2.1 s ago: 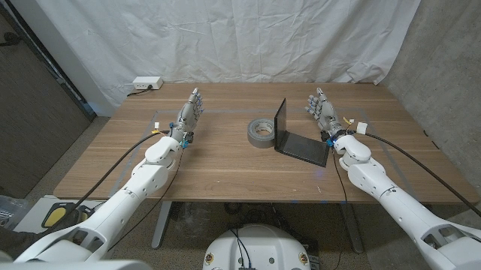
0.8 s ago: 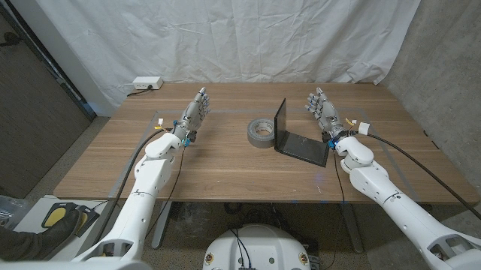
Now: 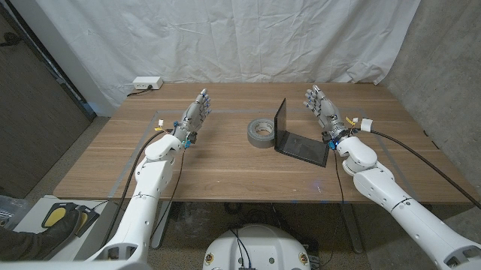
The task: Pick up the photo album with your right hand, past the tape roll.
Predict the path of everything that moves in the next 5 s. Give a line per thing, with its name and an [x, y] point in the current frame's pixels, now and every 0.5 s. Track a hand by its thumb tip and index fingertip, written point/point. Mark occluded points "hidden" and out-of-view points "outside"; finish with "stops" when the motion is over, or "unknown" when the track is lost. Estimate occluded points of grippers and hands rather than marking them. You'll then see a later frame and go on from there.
right robot hand: [314, 86]/[308, 90] [309, 84]/[303, 87] [303, 82]/[299, 83] [298, 79]/[296, 78] [292, 75]/[291, 73] [288, 74]/[287, 70] [286, 74]/[285, 69] [284, 75]/[284, 67] [282, 76]/[283, 66] [282, 77]/[283, 65] [282, 80]/[282, 64]

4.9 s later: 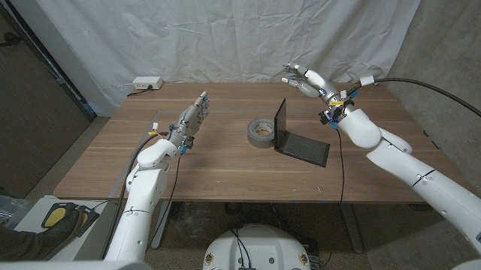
right robot hand: [282, 79]/[283, 65] [280, 82]/[281, 64] [279, 86]/[277, 66] [278, 88]/[274, 68] [277, 91]/[271, 71] [279, 98]/[269, 78] [282, 102]/[269, 84] [283, 104]/[268, 84] [283, 104]/[265, 84] [284, 109]/[263, 86] [285, 112]/[264, 90]

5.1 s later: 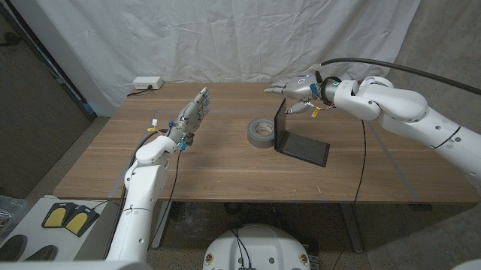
right robot hand: [286, 113]/[264, 91] [287, 115]/[265, 98] [287, 115]/[266, 103] [286, 116]/[266, 105] [284, 116]/[265, 107] [284, 117]/[266, 109] [287, 118]/[271, 111] [289, 120]/[276, 115] [287, 119]/[279, 117] stops

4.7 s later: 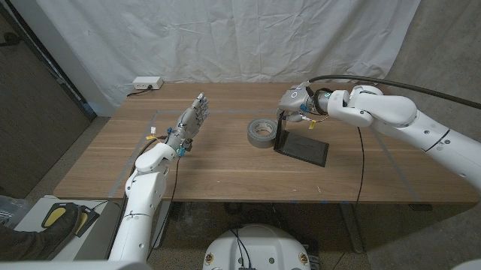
black photo album: [296, 142] [296, 142] [296, 141] [297, 140] [298, 137] [298, 133] [297, 130] [297, 126] [296, 121] [294, 115] [294, 112]
left robot hand: [202, 93]/[205, 97] [202, 93]/[206, 97] [203, 93]/[206, 97] [203, 91]/[207, 95] [204, 89]/[207, 93] [204, 88]/[207, 91] [204, 86]/[208, 90] stops
right robot hand: [285, 118]/[279, 118] [284, 118]/[279, 118] [285, 116]/[279, 117] [286, 114]/[281, 115] [288, 110]/[283, 111] [289, 105]/[284, 107] [290, 101]/[284, 102] [292, 96]/[286, 96] [292, 88]/[285, 88] [292, 80]/[285, 80] [292, 76]/[285, 75]

